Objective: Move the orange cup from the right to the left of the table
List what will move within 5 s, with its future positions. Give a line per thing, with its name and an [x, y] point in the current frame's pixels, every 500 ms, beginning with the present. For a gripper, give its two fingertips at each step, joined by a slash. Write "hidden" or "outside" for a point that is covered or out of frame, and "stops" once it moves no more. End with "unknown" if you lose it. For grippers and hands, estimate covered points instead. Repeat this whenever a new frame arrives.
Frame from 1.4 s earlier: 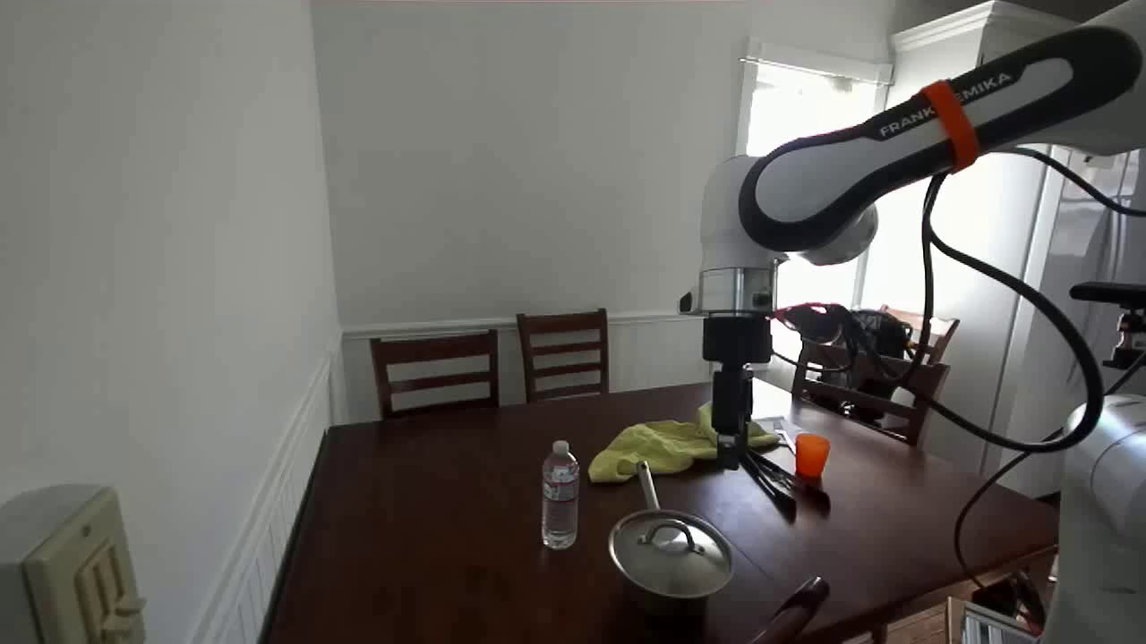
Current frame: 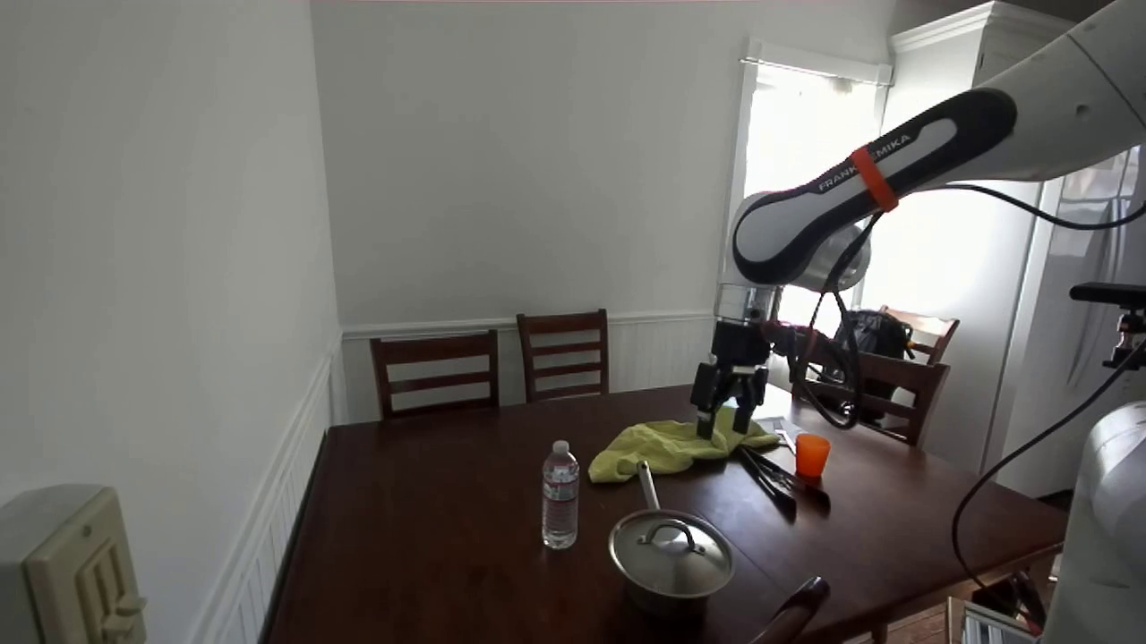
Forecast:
orange cup: [811, 454] [811, 454] [811, 454] [811, 454] [811, 454] [811, 454] [811, 454] [811, 454] [802, 448] [786, 412] [763, 400]
gripper: [739, 431]/[705, 436] [808, 402]/[767, 399] [837, 399]/[793, 395] [842, 404]/[797, 398] [868, 430]/[824, 418] [865, 429]/[828, 412] [845, 445]/[811, 428] [829, 457]/[814, 449] [821, 454]/[820, 453] [805, 412]/[803, 411] [763, 388]/[761, 387]

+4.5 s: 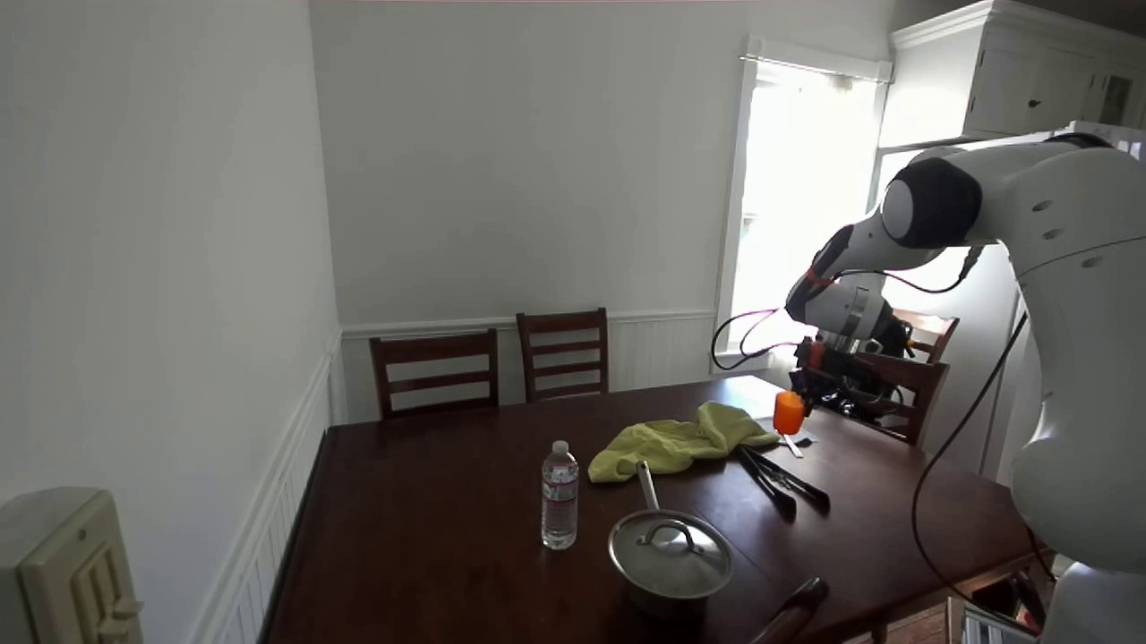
orange cup: [788, 413] [765, 401] [741, 388] [638, 388] [573, 385] [533, 410] [524, 466] [519, 517] [508, 548] [501, 562] [501, 562]
gripper: [807, 415]/[805, 414] [764, 388]/[762, 387] [762, 390]/[760, 390] [655, 384]/[653, 384] [559, 382]/[557, 382] [560, 386]/[558, 386] [546, 470]/[544, 470] [541, 504]/[539, 505] [524, 536]/[522, 536] [528, 542]/[507, 542] [514, 447]/[475, 447]

